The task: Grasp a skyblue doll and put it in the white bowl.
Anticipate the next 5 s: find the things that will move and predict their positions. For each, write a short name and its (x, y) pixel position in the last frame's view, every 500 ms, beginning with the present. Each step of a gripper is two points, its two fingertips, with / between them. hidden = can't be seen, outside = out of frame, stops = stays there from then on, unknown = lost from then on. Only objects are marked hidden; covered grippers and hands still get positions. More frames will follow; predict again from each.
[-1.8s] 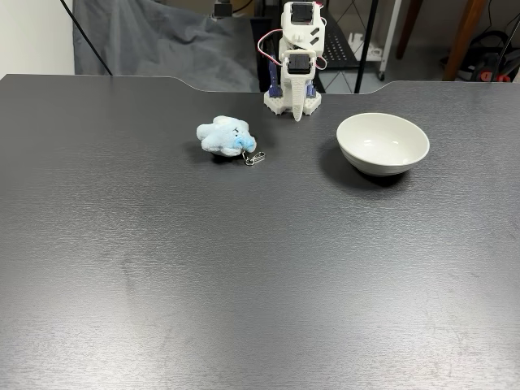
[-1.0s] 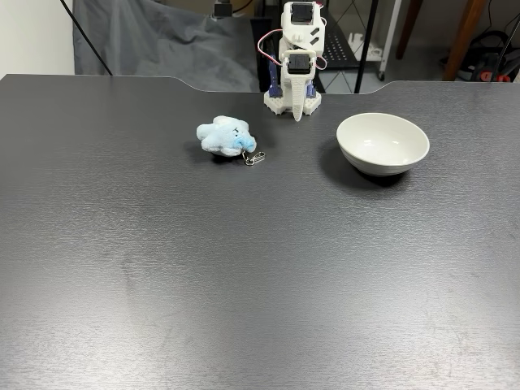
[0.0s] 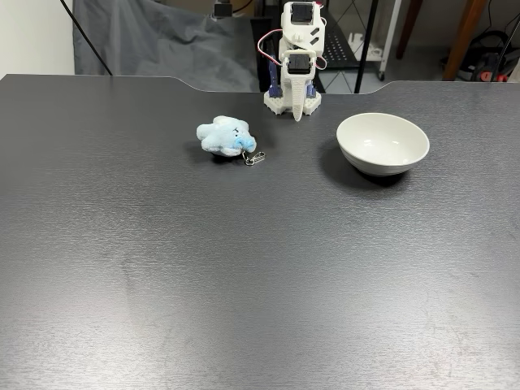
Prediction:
gripper: (297, 121)/(297, 121) (297, 121)/(297, 121) (297, 121)/(297, 121) (297, 121)/(297, 121) (301, 84)/(301, 84) (307, 9)/(307, 9) (281, 35)/(281, 35) (213, 69)/(213, 69) (224, 88)/(224, 88) (227, 92)/(227, 92) (225, 92)/(227, 93)

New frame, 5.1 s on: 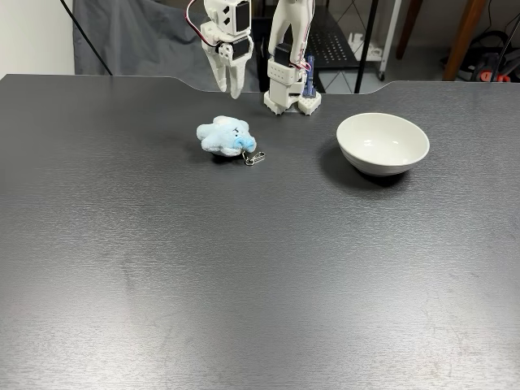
sky-blue plush doll: (226, 136) (226, 136) (226, 136) (226, 136) (226, 136) (226, 136) (226, 136) (226, 135) (226, 133) (226, 131) (272, 111)
gripper: (225, 93)/(233, 97) (225, 91)/(253, 107) (225, 91)/(252, 108) (197, 107)/(217, 126) (202, 118)/(221, 138) (210, 126)/(233, 146) (210, 127)/(233, 146) (216, 134)/(239, 153) (222, 139)/(245, 158) (223, 140)/(231, 147) (191, 136)/(199, 143)

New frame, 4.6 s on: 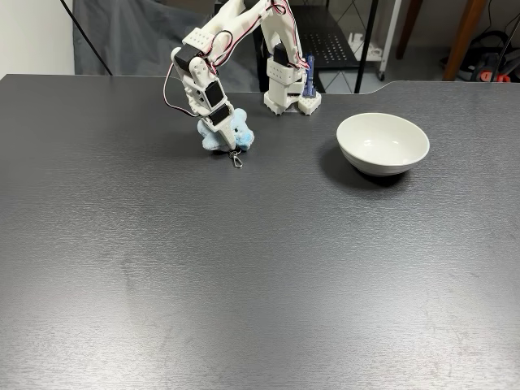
sky-blue plush doll: (226, 131) (283, 106) (341, 82) (377, 69) (399, 63) (397, 87) (387, 113) (390, 123) (392, 133) (384, 145) (384, 145)
gripper: (223, 140)/(231, 147) (188, 130)/(195, 138) (309, 97)/(321, 99) (384, 81)/(400, 80) (391, 79)/(408, 78) (398, 98)/(415, 98) (372, 127)/(387, 130) (375, 133)/(390, 135) (374, 133)/(401, 138) (374, 130)/(420, 137) (330, 97)/(362, 83)

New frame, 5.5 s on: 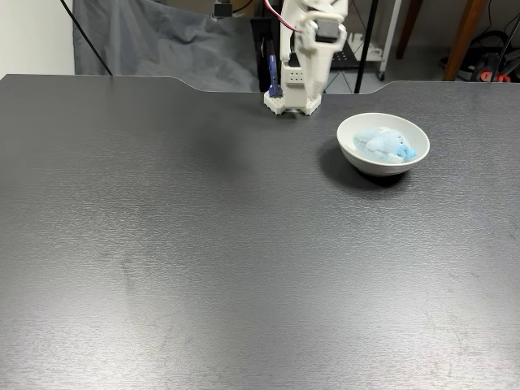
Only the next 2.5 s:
gripper: (311, 100)/(312, 99) (289, 7)/(289, 7) (308, 39)/(308, 39) (307, 102)/(307, 102) (304, 121)/(304, 121) (304, 121)/(304, 121)

